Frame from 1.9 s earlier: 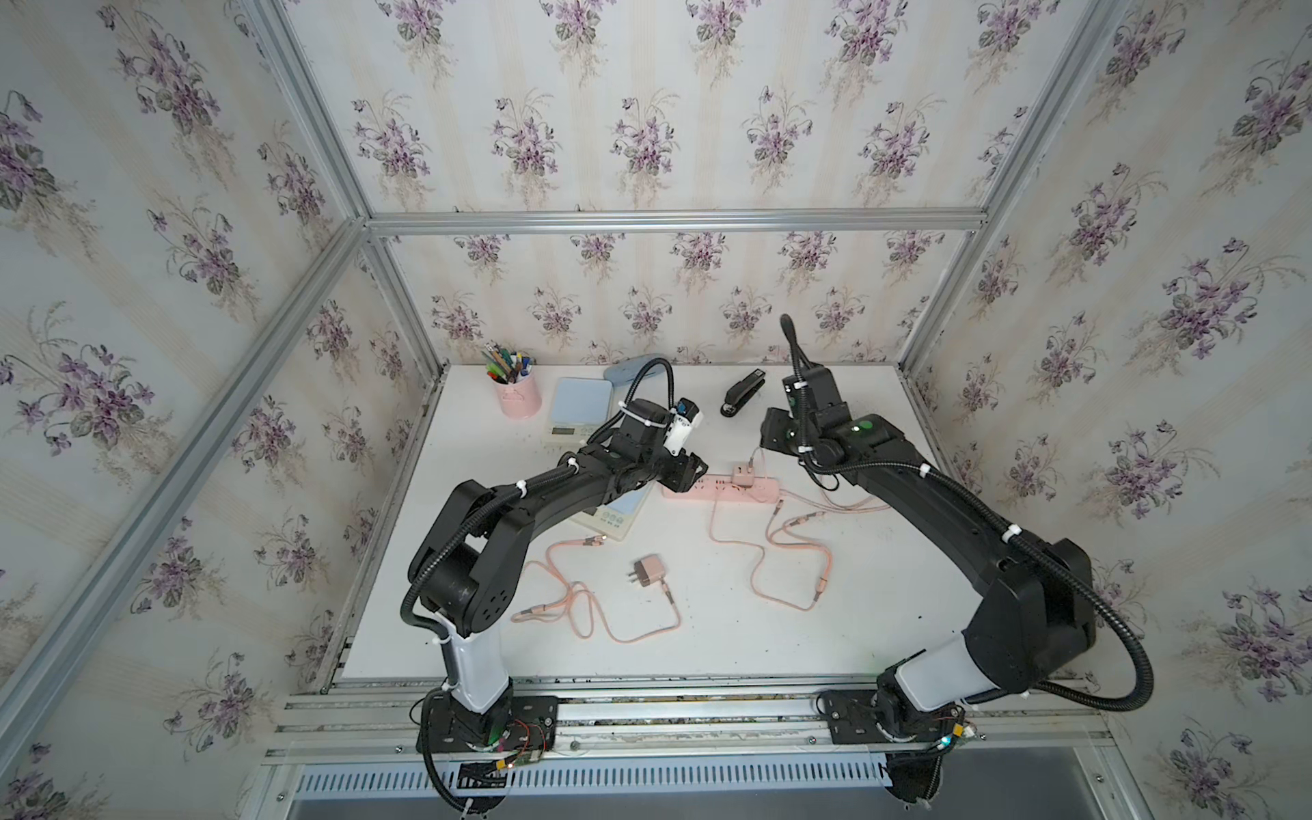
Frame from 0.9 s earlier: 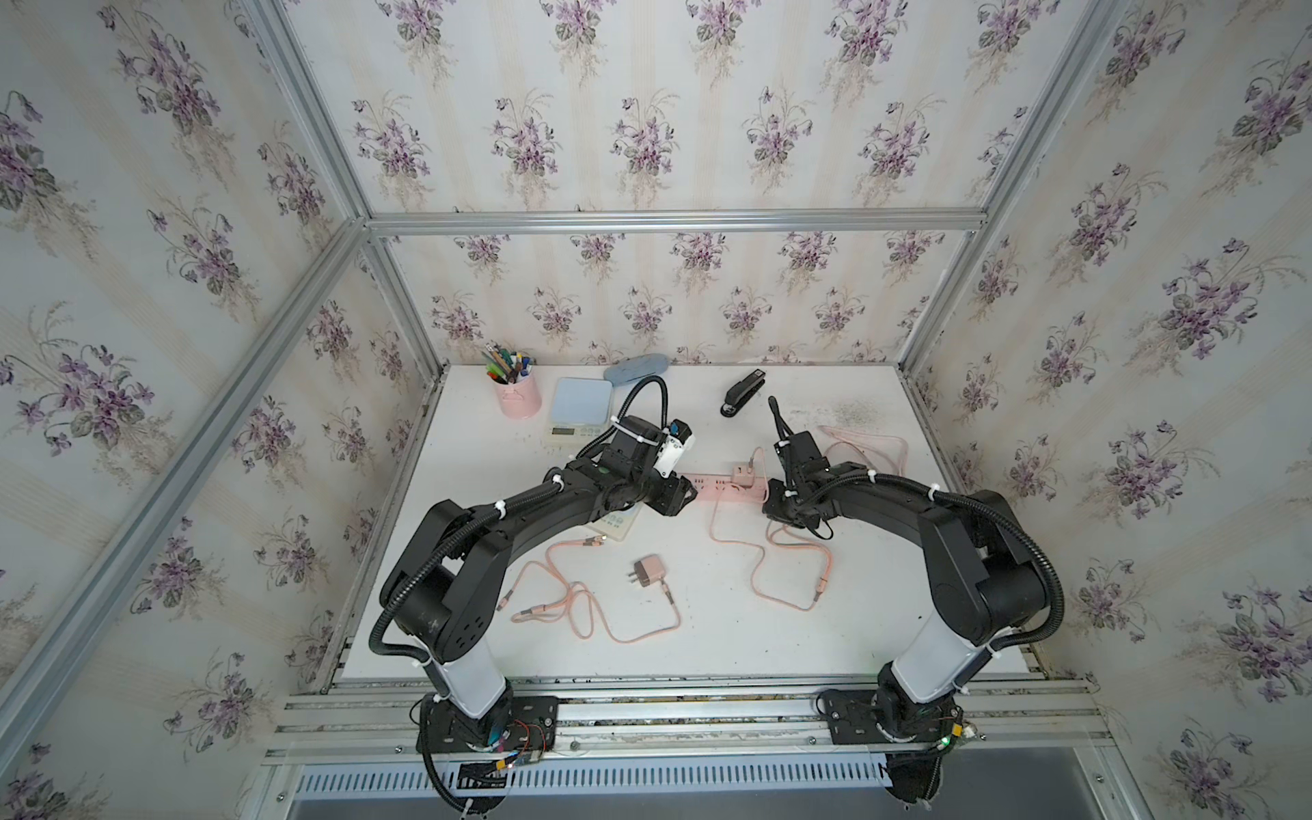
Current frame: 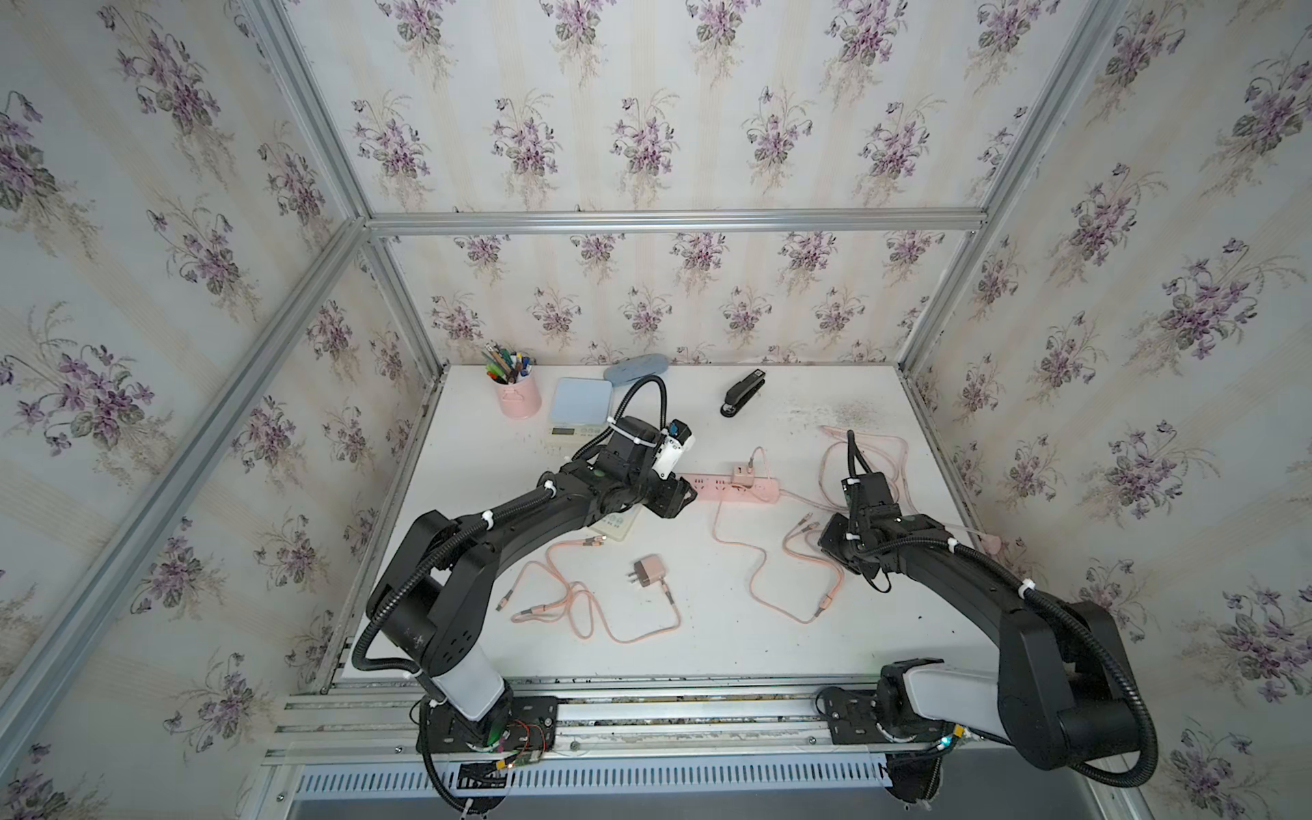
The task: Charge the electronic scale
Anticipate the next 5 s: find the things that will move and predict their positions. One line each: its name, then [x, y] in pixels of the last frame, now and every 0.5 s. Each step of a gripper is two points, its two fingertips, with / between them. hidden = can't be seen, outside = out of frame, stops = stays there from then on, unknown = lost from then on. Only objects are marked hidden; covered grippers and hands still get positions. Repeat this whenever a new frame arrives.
pink charging cable: [781, 556] [781, 556] [781, 556] [781, 556] [781, 556] [781, 556] [781, 556] [781, 556] [781, 556] [771, 547] [746, 525]
robot's left gripper: [673, 482]/[694, 495] [673, 483]/[693, 497] [672, 485]/[693, 499] [672, 487]/[692, 501] [672, 486]/[693, 500] [672, 486]/[693, 500] [673, 487]/[694, 501] [676, 489]/[696, 504] [675, 490]/[696, 505] [673, 485]/[693, 500] [684, 430]/[703, 443]
robot's right gripper: [827, 545]/[841, 554] [825, 526]/[840, 537] [811, 524]/[819, 530] [809, 522]/[820, 529] [809, 516]/[820, 522] [804, 521]/[821, 531] [799, 524]/[819, 534] [789, 528]/[813, 536] [779, 539]/[797, 543] [791, 540]/[793, 540] [776, 492]/[778, 492]

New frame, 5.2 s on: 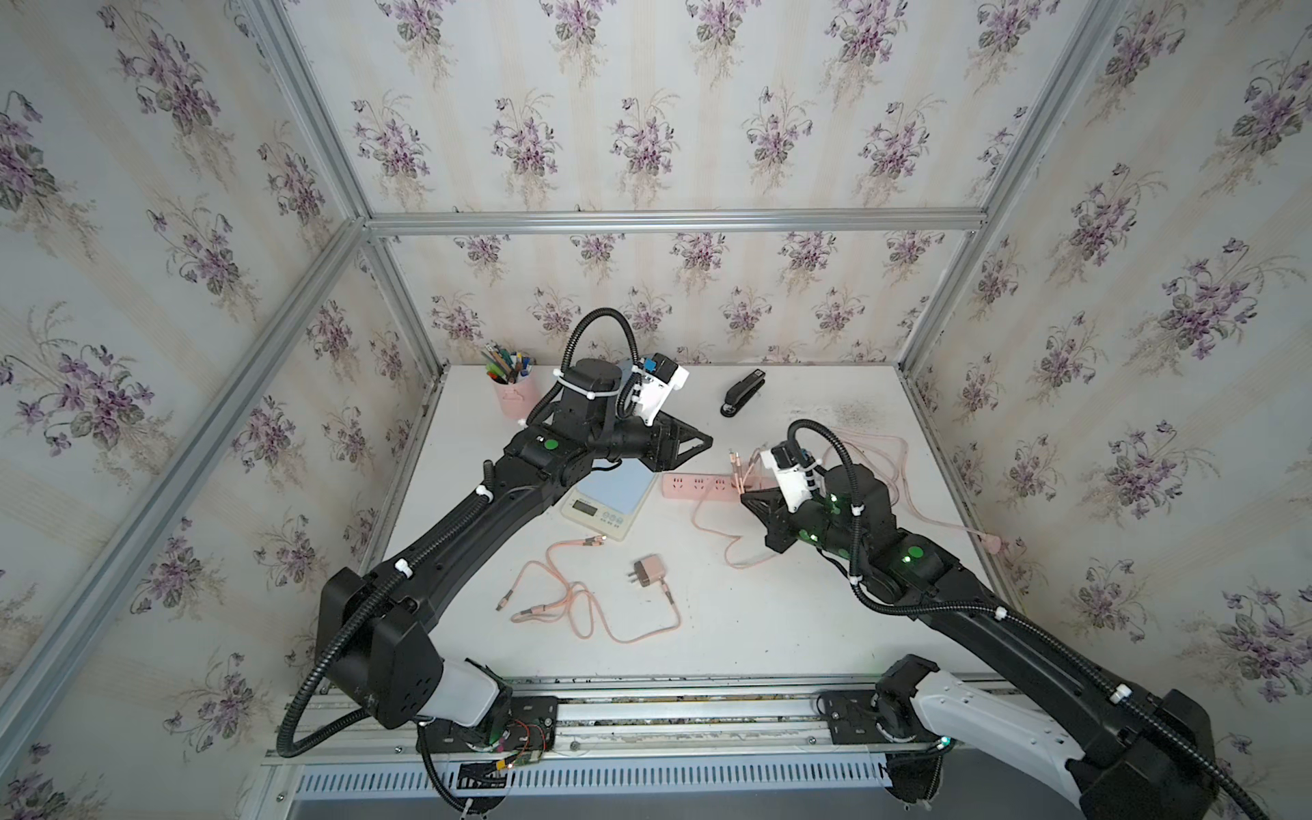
robot's left gripper: [695, 431]/[709, 440] [696, 455]/[706, 455] [694, 484]/[706, 483] [686, 491]/[703, 489] [701, 489]/[702, 489] [702, 481]/[703, 481] [702, 478]/[704, 478] [690, 470]/[700, 469] [575, 466]/[594, 457] [574, 473]/[595, 465] [575, 498]/[596, 490]
robot's right gripper: [746, 495]/[748, 494] [717, 510]/[718, 508] [726, 508]/[728, 506] [725, 515]/[726, 513] [723, 520]/[724, 518] [719, 514]/[735, 493] [702, 495]/[713, 482] [704, 482]/[705, 480] [656, 522]/[657, 520] [656, 539]/[657, 537] [649, 540]/[650, 538]

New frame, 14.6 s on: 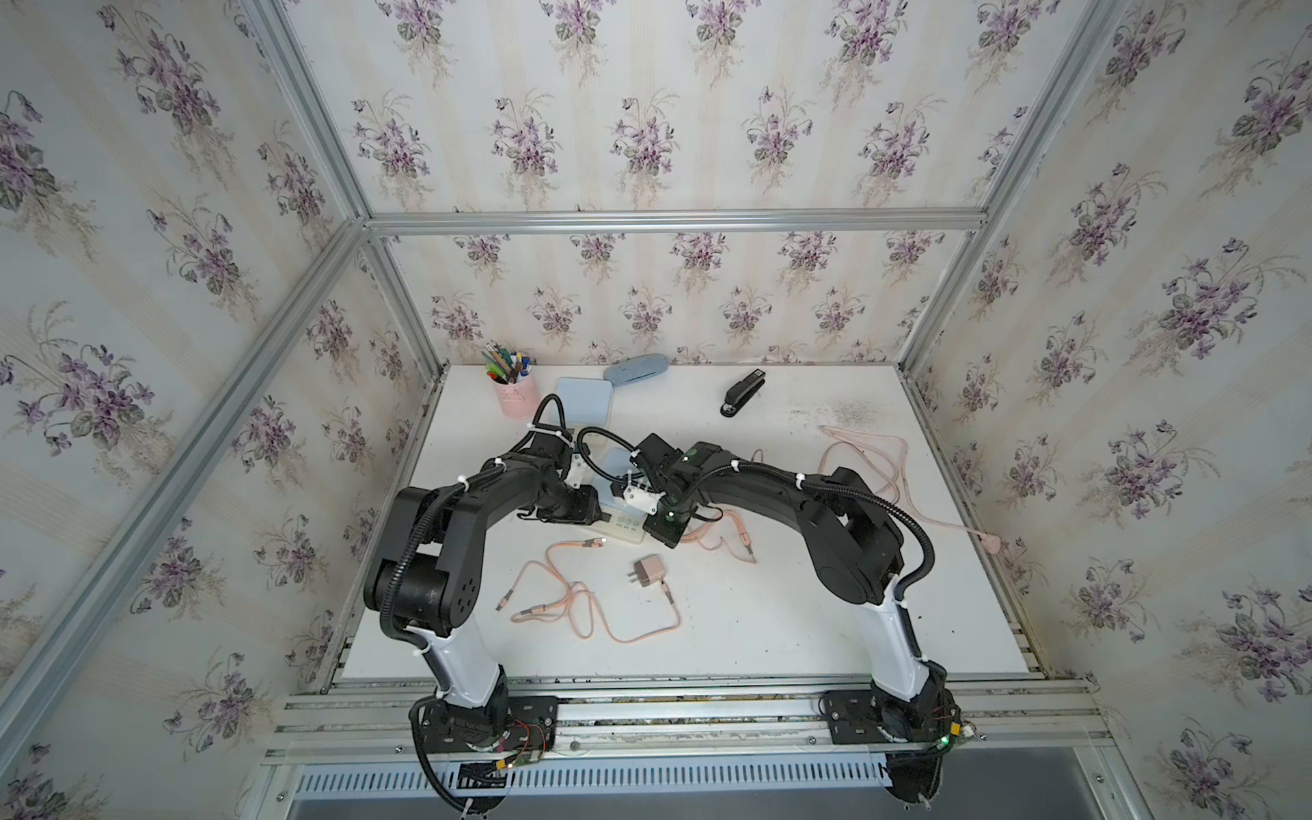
pink charger plug: [648, 570] [648, 570] [648, 570] [648, 570] hidden [660, 541] [674, 528] [677, 498] [672, 463] [694, 459] [691, 466]
robot's left gripper: [583, 520]/[602, 522] [584, 524]/[602, 525] [584, 498]/[611, 500] [615, 520]/[640, 538] [633, 557]/[650, 583] [633, 560]/[645, 577] [661, 522]/[675, 540] [664, 520]/[678, 539] [641, 498]/[669, 517] [675, 467]/[693, 463] [671, 460]/[690, 454]
robot's right gripper: [655, 535]/[656, 534] [655, 537]/[655, 535] [647, 519]/[657, 502] [678, 512]/[693, 497] [733, 526]/[755, 522] [722, 521]/[742, 521] [674, 514]/[692, 514] [679, 523]/[682, 523] [678, 471]/[685, 465] [704, 467]/[708, 458] [694, 467]/[696, 458]

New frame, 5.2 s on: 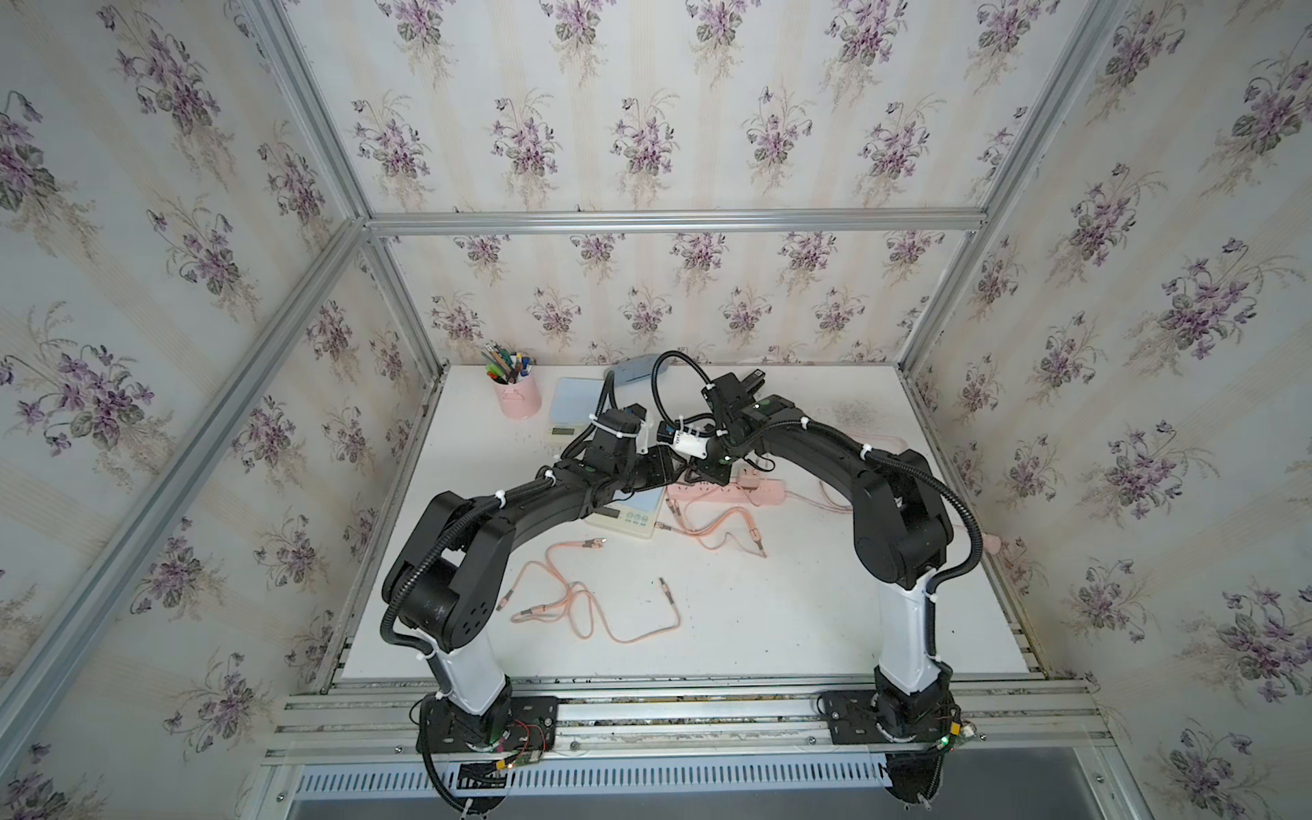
pink multi-head USB cable: [584, 599] [584, 599] [584, 599] [584, 599] [584, 599] [584, 599] [584, 599] [591, 597] [608, 587] stops
robot's left gripper: [666, 469]/[686, 464] [664, 474]/[683, 469] [668, 483]/[683, 479] [663, 486]/[680, 482] [627, 463]/[651, 465] [574, 543]/[603, 545] [586, 550]/[614, 552] [611, 524]/[637, 535] [671, 488]/[680, 522] [680, 512]/[681, 520] [682, 479]/[683, 481]
robot's right gripper: [688, 478]/[690, 469] [686, 478]/[687, 469] [688, 488]/[690, 479] [685, 479]/[687, 469] [684, 438]/[697, 419] [679, 581]/[696, 568] [660, 610]/[676, 599] [673, 571]/[674, 569] [691, 523]/[692, 521] [693, 530]/[694, 528] [718, 518]/[741, 484]

